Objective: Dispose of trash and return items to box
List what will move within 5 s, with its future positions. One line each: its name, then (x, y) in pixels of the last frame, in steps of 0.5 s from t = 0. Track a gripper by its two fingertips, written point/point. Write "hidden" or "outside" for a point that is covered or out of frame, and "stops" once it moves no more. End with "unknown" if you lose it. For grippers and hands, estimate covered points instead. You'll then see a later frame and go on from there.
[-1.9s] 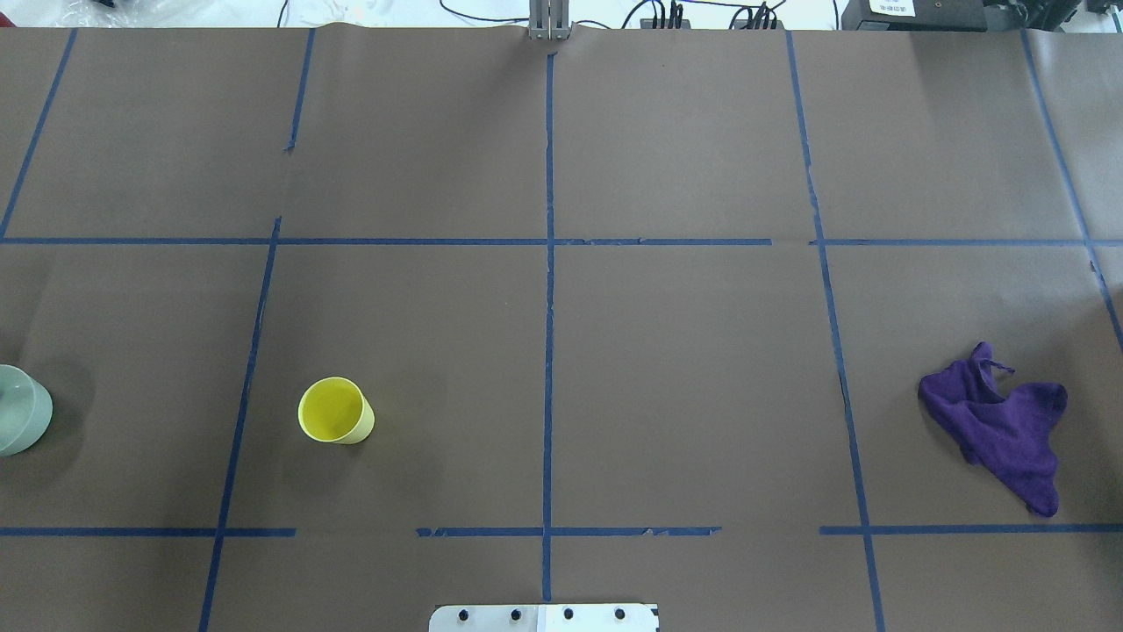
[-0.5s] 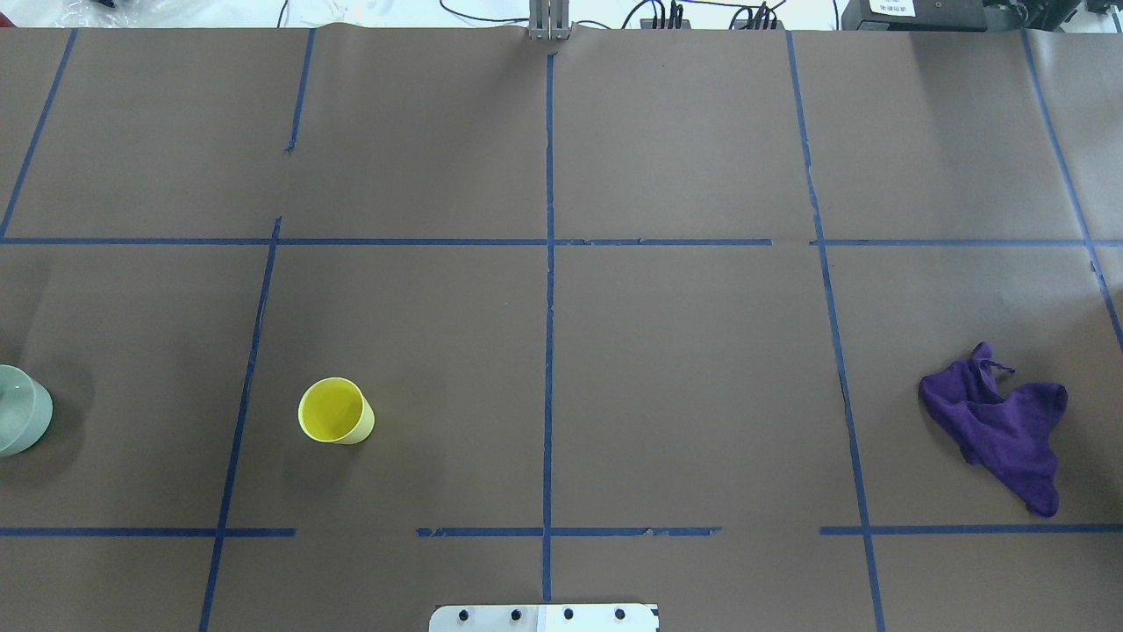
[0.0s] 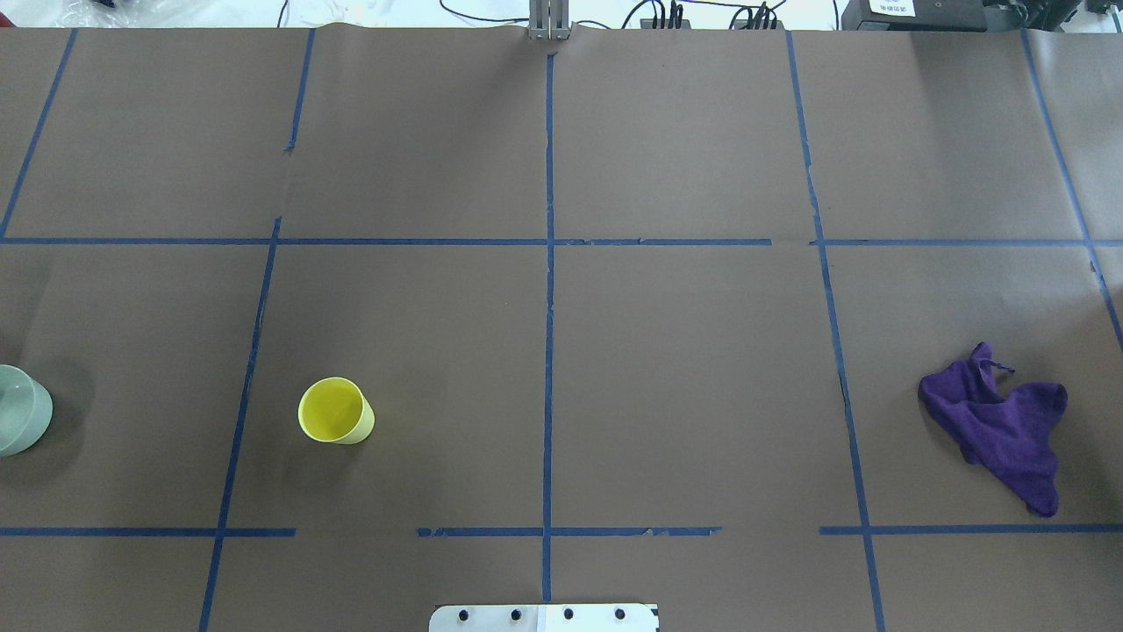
yellow cup: (335, 411) (335, 411) (335, 411) (335, 411) (335, 411) (335, 411) (338, 411) (331, 389) (260, 318) (54, 263) hidden
robot's left gripper: outside/(8, 176) (99, 246)/(148, 261) (186, 332)/(238, 331) (208, 369)/(264, 364) (281, 400)/(335, 393) (292, 403)/(337, 397) (309, 420)/(345, 416) (326, 413)/(328, 413) (246, 318)/(248, 318) (16, 254)/(18, 255) outside

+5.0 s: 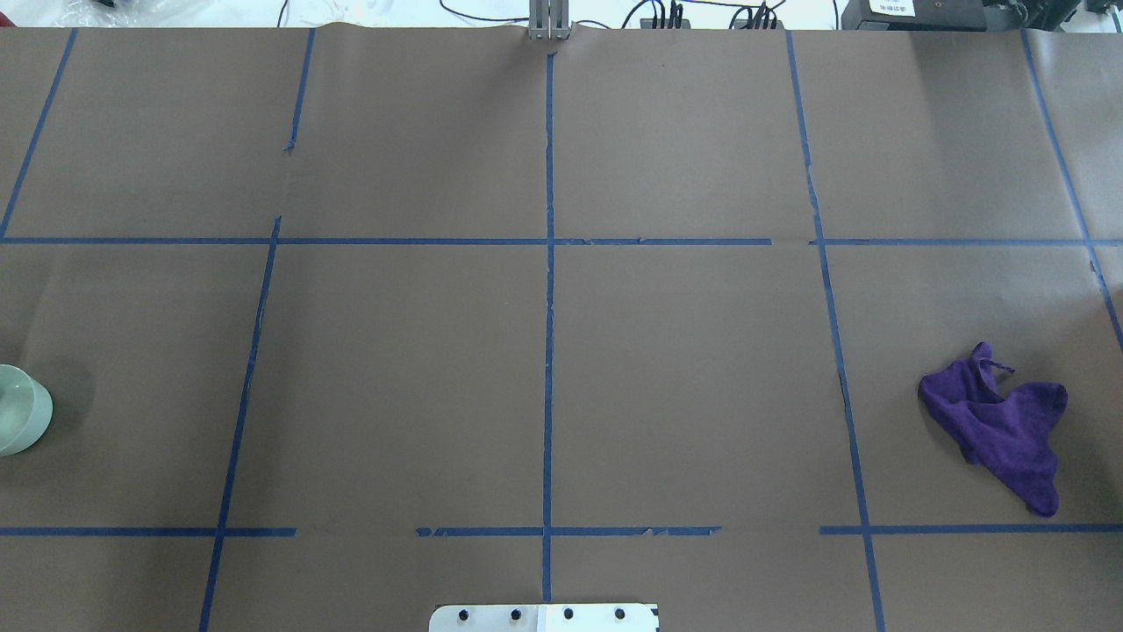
purple cloth: (1000, 425) (1000, 425) (1000, 425) (1000, 425) (1000, 425) (1000, 425) (1000, 425) (999, 426) (999, 427) (1008, 419) (1056, 370)
robot's right gripper: outside outside outside outside outside (1113, 195)/outside (1042, 270)/(1112, 262) (990, 382)/(1061, 372) (1002, 423)/(1053, 410) (1024, 419)/(1032, 416) (1074, 377)/(1081, 374)

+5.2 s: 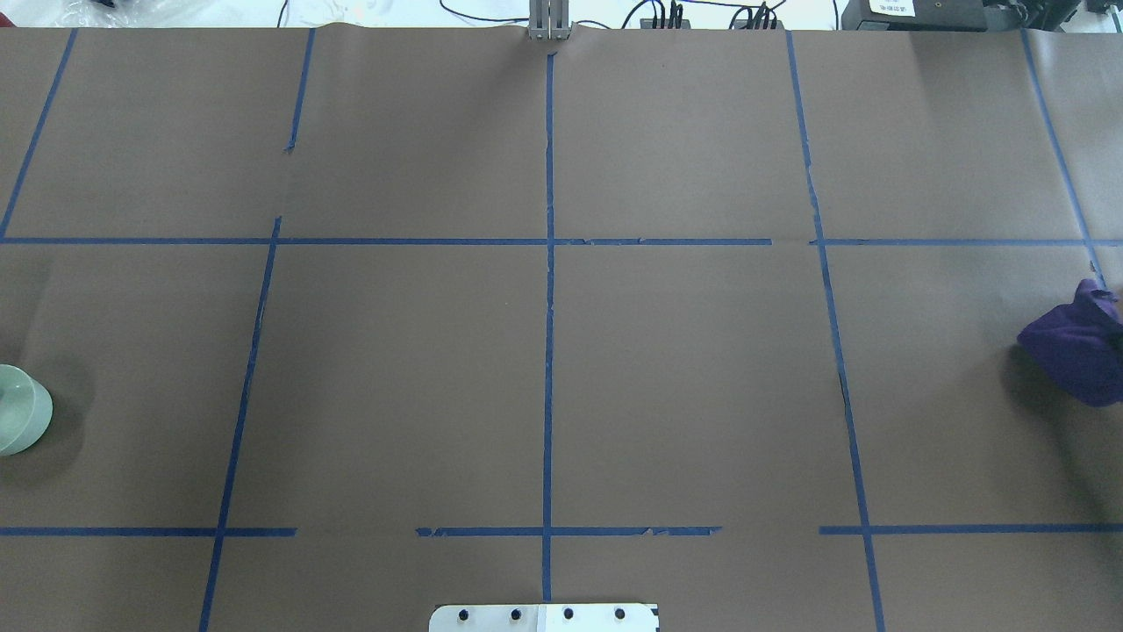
pale green bowl: (14, 411) (14, 411) (14, 411) (14, 411) (14, 411) (14, 411) (14, 410) (13, 406) (12, 403) (13, 390) (15, 373)
robot's left gripper: outside outside outside outside outside outside/(36, 362) (21, 382)/(73, 397) (32, 401)/(72, 414) (50, 410)/(67, 416) (64, 403)/(66, 404) (56, 384)/(57, 384)

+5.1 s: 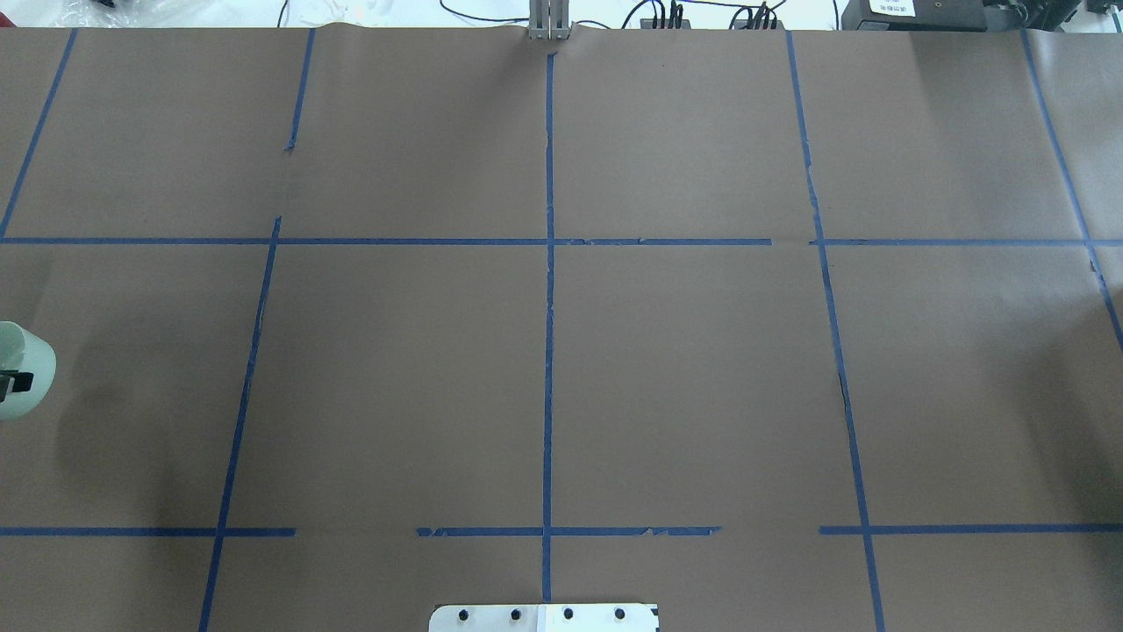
robot's left gripper: (47, 377)/(48, 377) outside outside outside outside outside outside outside outside outside outside

